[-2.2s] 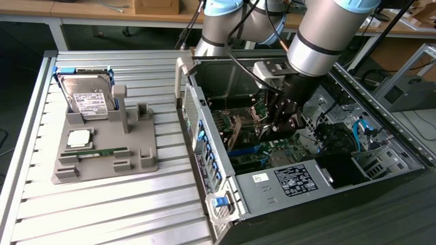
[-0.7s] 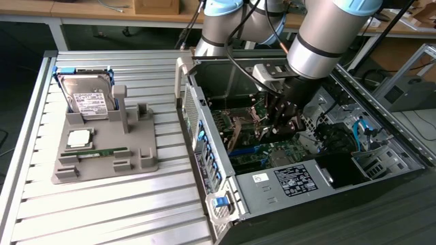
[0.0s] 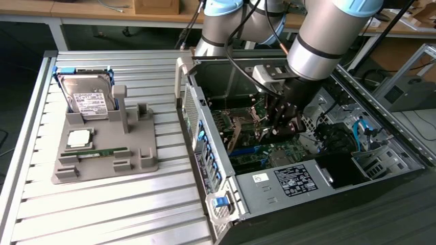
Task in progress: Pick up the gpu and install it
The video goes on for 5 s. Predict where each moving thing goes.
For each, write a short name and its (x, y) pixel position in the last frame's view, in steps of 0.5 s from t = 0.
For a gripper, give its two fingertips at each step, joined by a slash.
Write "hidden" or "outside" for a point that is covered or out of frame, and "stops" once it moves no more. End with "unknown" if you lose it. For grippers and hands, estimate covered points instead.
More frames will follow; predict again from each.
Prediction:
graphics card: (266, 133) (266, 134) (266, 135) (266, 135) (266, 136) (266, 137) (266, 138) (266, 139) (265, 140) (262, 139) (258, 138)
gripper: (267, 129)/(270, 135) (267, 130)/(270, 136) (267, 130)/(270, 137) (267, 131)/(270, 137) (267, 132)/(270, 138) (266, 132)/(269, 139) (266, 133)/(269, 139) (266, 134)/(269, 140) (265, 135)/(268, 141) (262, 134)/(265, 140) (258, 131)/(261, 138)

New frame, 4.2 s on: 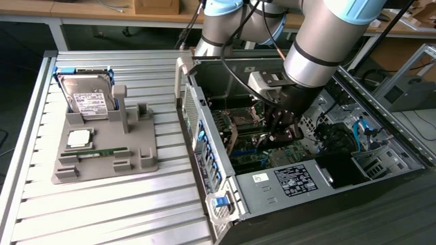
graphics card: (264, 140) (260, 139) (256, 137) (252, 136) (250, 135) (248, 134) (245, 135) stops
gripper: (264, 135)/(267, 141) (261, 133)/(264, 139) (257, 131)/(260, 137) (254, 131)/(256, 137) (252, 130)/(255, 137) (250, 131)/(252, 137) stops

